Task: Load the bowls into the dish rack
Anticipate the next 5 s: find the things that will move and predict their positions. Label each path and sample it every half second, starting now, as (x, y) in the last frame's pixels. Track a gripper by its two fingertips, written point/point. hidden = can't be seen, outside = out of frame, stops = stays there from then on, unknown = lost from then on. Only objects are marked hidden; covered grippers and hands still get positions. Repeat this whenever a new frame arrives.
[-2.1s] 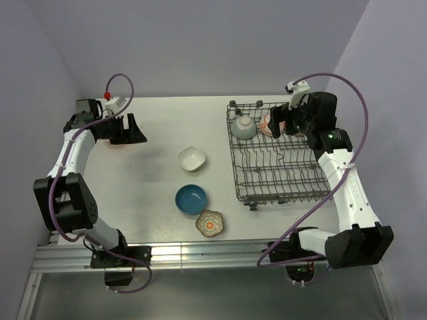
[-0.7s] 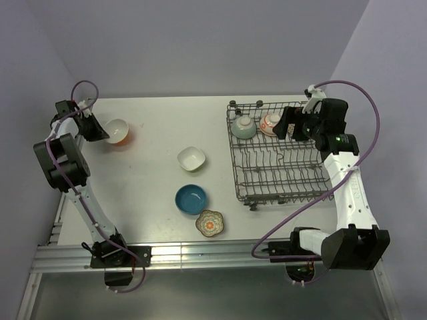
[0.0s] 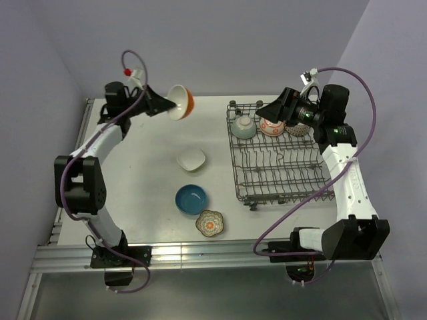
orange bowl with white inside: (180, 103) (203, 108) (210, 114) (211, 115) (216, 118) (241, 115) (266, 113) (313, 135) (322, 146) (320, 146) (315, 147)
robot's left gripper: (174, 104)/(174, 104) (200, 112)/(200, 112) (208, 119)/(208, 118) (208, 119)/(208, 119) (212, 122)/(212, 122) (211, 124)/(213, 121) (200, 127)/(206, 122) (182, 115)/(191, 115) (175, 120)/(188, 121) (173, 121)/(186, 122) (172, 125)/(184, 126)
robot's right gripper: (257, 111)/(270, 114) (230, 112)/(241, 114) (210, 116)/(223, 116) (211, 114)/(226, 115) (210, 117)/(222, 119) (218, 116)/(228, 118) (260, 113)/(273, 114) (303, 134)/(320, 133) (313, 145)/(330, 143) (311, 145)/(328, 141) (305, 147)/(321, 141)

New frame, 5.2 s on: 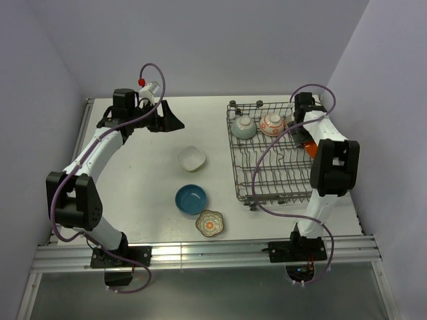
lime green square bowl with white inside: (191, 159) (191, 159) (191, 159) (193, 158) (193, 155) (196, 155) (196, 156) (195, 145) (200, 124) (207, 119) (211, 124)
robot's left gripper: (172, 125)/(184, 126) (170, 125)/(183, 125) (170, 126)/(183, 126) (178, 153)/(189, 155) (178, 159)/(185, 161) (178, 156)/(187, 158) (184, 154)/(189, 155) (191, 152)/(191, 152) (200, 118)/(200, 118) (205, 121)/(205, 121) (209, 125)/(209, 125)
robot's right gripper: (304, 147)/(320, 141) (300, 149)/(317, 142) (293, 137)/(314, 130) (292, 105)/(317, 102) (280, 122)/(302, 121) (278, 123)/(300, 122) (274, 122)/(295, 122) (265, 126)/(283, 131) (242, 123)/(258, 126) (224, 120)/(239, 122) (213, 124)/(226, 128)

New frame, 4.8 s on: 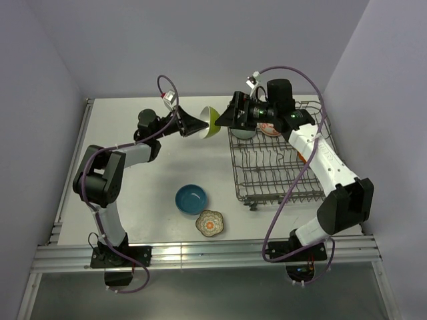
lime green square bowl with white inside: (209, 122) (213, 126) (213, 127) (218, 126) (239, 122) (287, 136) (296, 147) (295, 148) (289, 145) (287, 147) (286, 151)
robot's left gripper: (208, 124)/(208, 124) (212, 129)/(212, 129) (211, 129)/(211, 129) (211, 130)/(212, 129) (199, 131)/(206, 125) (175, 113)/(191, 109) (170, 121)/(187, 116) stops
robot's right gripper: (216, 122)/(230, 126) (208, 126)/(221, 130) (210, 126)/(221, 130) (212, 126)/(219, 129) (233, 122)/(242, 123) (281, 137)/(294, 136) (288, 148)/(301, 146) (287, 151)/(300, 147) (280, 146)/(292, 142) (279, 150)/(291, 145) (277, 153)/(289, 148)

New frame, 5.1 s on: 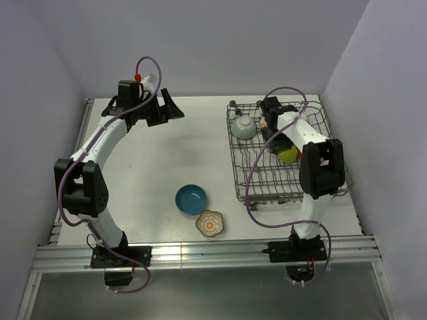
blue bowl: (191, 199) (191, 199) (191, 199) (190, 198) (189, 193) (191, 136) (199, 118) (200, 117) (201, 117) (207, 118) (228, 120)
robot's left gripper: (168, 120)/(183, 115) (166, 126)/(181, 125) (174, 169)/(182, 179) (181, 184)/(186, 192) (185, 187)/(186, 187) (185, 129)/(186, 129) (195, 122)/(196, 121) (197, 122)/(197, 122) (198, 122)/(198, 121) (198, 127)/(201, 124) (192, 129)/(197, 124)
robot's right gripper: (277, 154)/(289, 148) (269, 152)/(289, 143) (277, 120)/(300, 118) (287, 118)/(306, 123) (281, 123)/(296, 130) (255, 114)/(269, 118) (217, 117)/(231, 120) (201, 120)/(214, 123) (201, 121)/(210, 124) (207, 119)/(215, 121) (229, 124)/(239, 125)

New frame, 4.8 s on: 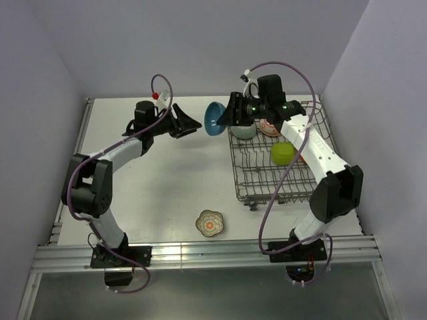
blue bowl: (216, 119) (255, 122) (271, 136) (272, 144) (270, 148) (265, 151) (260, 153) (256, 155) stops
robot's left gripper: (195, 129)/(201, 124) (189, 131)/(196, 125) (184, 131)/(194, 123) (180, 130)/(189, 121) (178, 128)/(187, 120) (178, 128)/(186, 119) (177, 128)/(186, 119) (172, 133)/(183, 131) (169, 138)/(181, 139) (185, 165)/(194, 175) (199, 199)/(201, 214)
robot's right gripper: (218, 122)/(227, 123) (253, 126)/(264, 127) (265, 139)/(278, 138) (266, 146)/(279, 145) (261, 151)/(274, 148) (257, 154)/(269, 150) (248, 156)/(267, 150) (252, 146)/(260, 144) (250, 154)/(251, 154) (241, 146)/(251, 144) (266, 125)/(286, 124)

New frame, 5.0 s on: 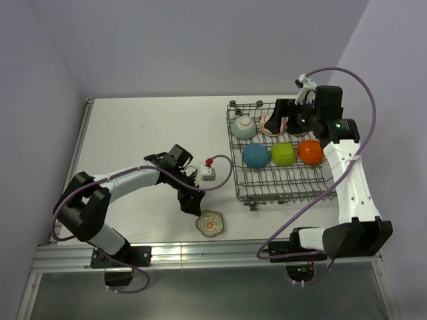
flower-shaped patterned bowl: (209, 223) (209, 223) (202, 221) (194, 172) (215, 134) (225, 140) (228, 142) (228, 142) (231, 141) (255, 148) (281, 157)
robot's left gripper: (199, 199)/(201, 214) (204, 208)/(205, 220) (206, 213)/(206, 213) (194, 160)/(194, 160) (214, 129)/(214, 129) (225, 136)/(225, 136) (227, 136)/(227, 136) (227, 135)/(227, 135) (226, 134)/(229, 135) (211, 133)/(222, 136) (194, 130)/(209, 132)
robot's right gripper: (266, 125)/(286, 124) (274, 125)/(293, 125) (271, 127)/(289, 127) (267, 132)/(280, 134) (247, 136)/(258, 140) (233, 136)/(243, 143) (233, 138)/(238, 142) (230, 137)/(238, 145) (232, 139)/(236, 144) (253, 145)/(260, 148) (291, 164)/(302, 164)

